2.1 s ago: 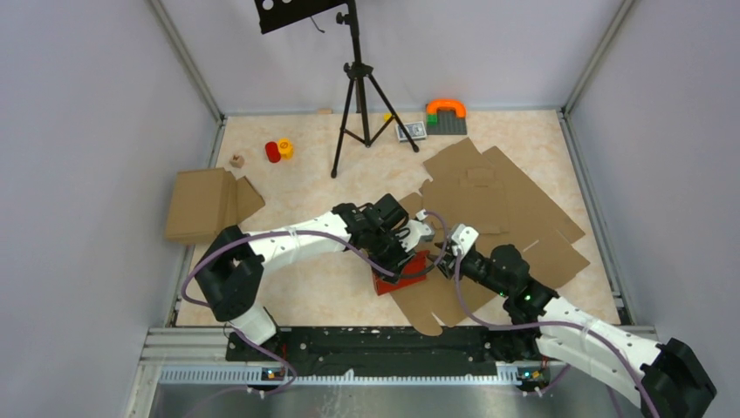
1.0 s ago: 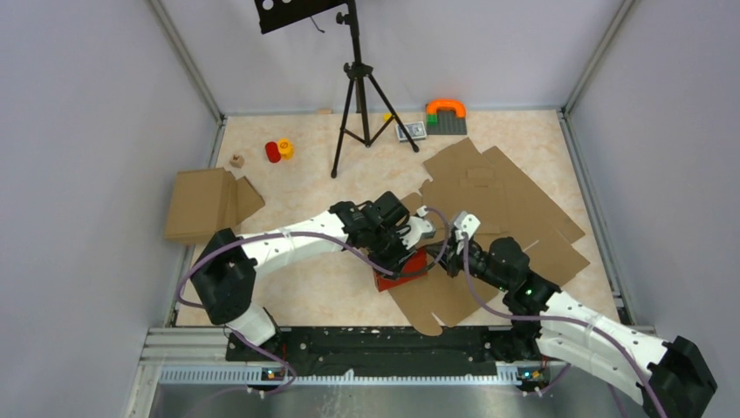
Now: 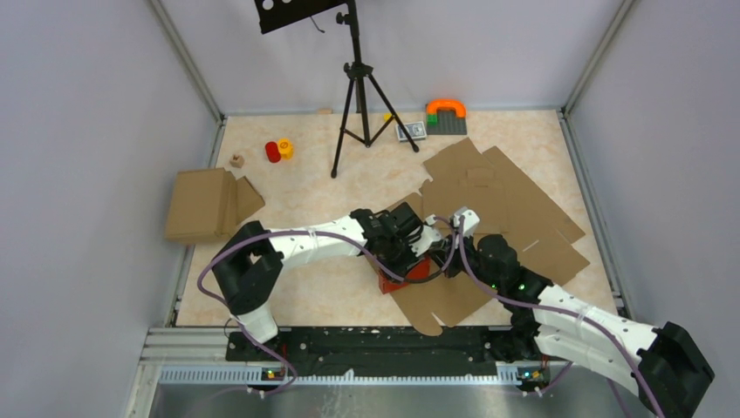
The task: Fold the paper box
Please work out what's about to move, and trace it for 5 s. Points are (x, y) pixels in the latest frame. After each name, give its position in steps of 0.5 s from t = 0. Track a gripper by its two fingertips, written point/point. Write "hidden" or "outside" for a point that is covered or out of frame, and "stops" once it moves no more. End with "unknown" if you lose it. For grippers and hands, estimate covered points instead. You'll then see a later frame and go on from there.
red paper box: (404, 271) (405, 271) (408, 272) (412, 272) (413, 272) (414, 271) (415, 271) (416, 270) stops
robot's left gripper: (397, 277)/(401, 283) (398, 277)/(402, 283) (402, 277)/(405, 283) (405, 279)/(408, 285) (405, 279)/(408, 284) (407, 278)/(410, 284) (408, 278)/(412, 283) stops

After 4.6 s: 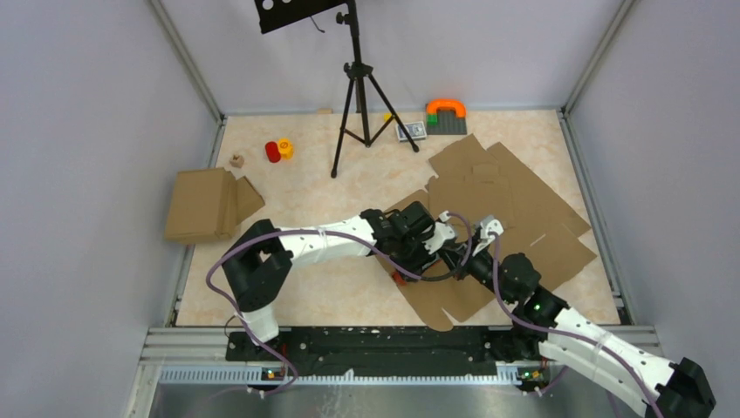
robot's right gripper: (435, 245)/(435, 245) (437, 245)/(437, 245) (438, 245)/(438, 245) (438, 246)/(438, 246) (436, 250)/(436, 250) (435, 252)/(435, 252) (437, 251)/(448, 246) (450, 246)/(459, 249) (435, 239)/(443, 244) stops

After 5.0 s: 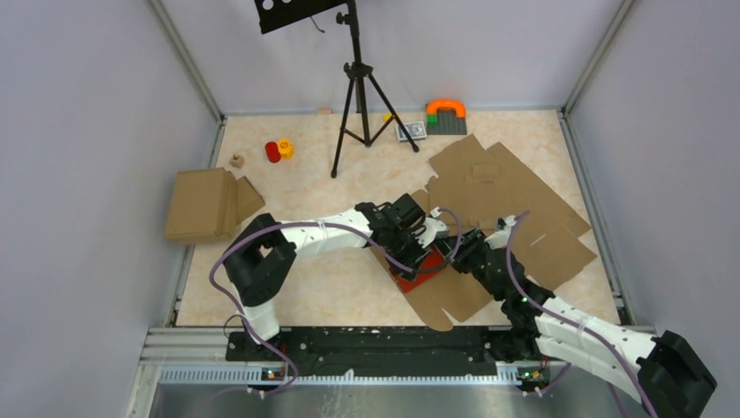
robot's right gripper: (434, 237)/(439, 242) (435, 240)/(436, 241) (434, 245)/(435, 246) (436, 251)/(437, 251) (435, 251)/(436, 251) (442, 251)/(442, 251) (432, 252)/(432, 252) (434, 244)/(434, 244) stops

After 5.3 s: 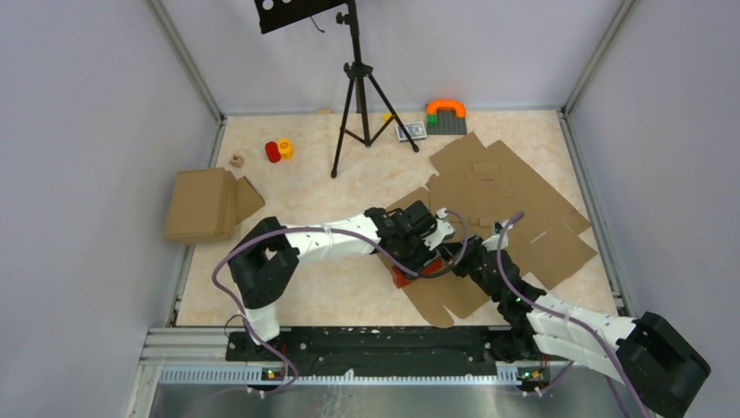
robot's left gripper: (407, 266)/(416, 278) (410, 260)/(412, 264) (397, 265)/(397, 265) (397, 273)/(397, 273) (400, 270)/(400, 270) (400, 271)/(400, 271) (401, 273)/(401, 273) (396, 257)/(409, 272) (402, 272)/(406, 278) stops

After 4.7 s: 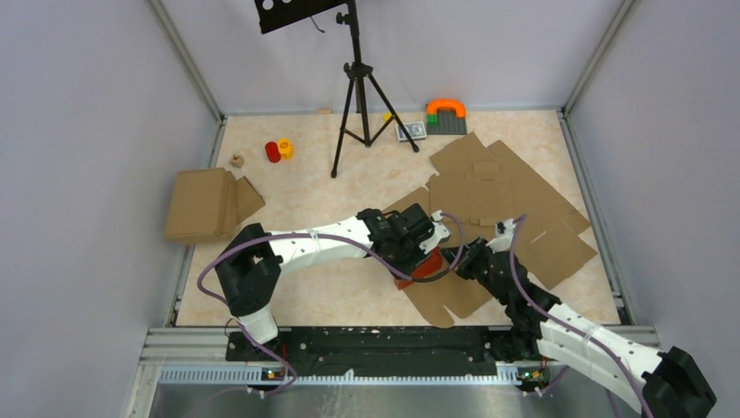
red paper box: (417, 267) (417, 266) (362, 226) (250, 190) (203, 175) (201, 181) stops
robot's left gripper: (402, 273)/(406, 278) (401, 271)/(405, 276) (354, 229)/(360, 234) (245, 185)/(251, 186) (207, 190)/(213, 191) (188, 192)/(214, 202) (230, 186)/(264, 187) (251, 216)/(283, 206) (248, 217)/(279, 210) (249, 207)/(279, 201) (252, 203)/(282, 198)
robot's right gripper: (441, 250)/(441, 250) (443, 246)/(443, 246) (458, 246)/(458, 246) (450, 250)/(450, 250) (443, 247)/(443, 247) (438, 247)/(438, 247) (452, 217)/(452, 217) (503, 196)/(503, 196) (493, 207)/(514, 210) (499, 199)/(519, 199) (502, 199)/(533, 204)

